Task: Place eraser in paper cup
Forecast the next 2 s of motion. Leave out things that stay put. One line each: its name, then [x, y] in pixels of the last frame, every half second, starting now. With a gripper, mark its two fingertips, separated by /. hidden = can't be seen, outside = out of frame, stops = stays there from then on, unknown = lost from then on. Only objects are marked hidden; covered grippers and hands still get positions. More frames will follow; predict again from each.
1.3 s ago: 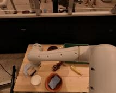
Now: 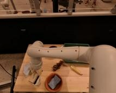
wooden whiteboard eraser: [35, 78] [35, 79] [35, 80] [34, 80] [34, 81]
robot's right gripper: [37, 75]/[35, 75] [38, 77]/[37, 77] [37, 79]/[36, 78] [40, 80]/[32, 77] [43, 81]/[29, 75]

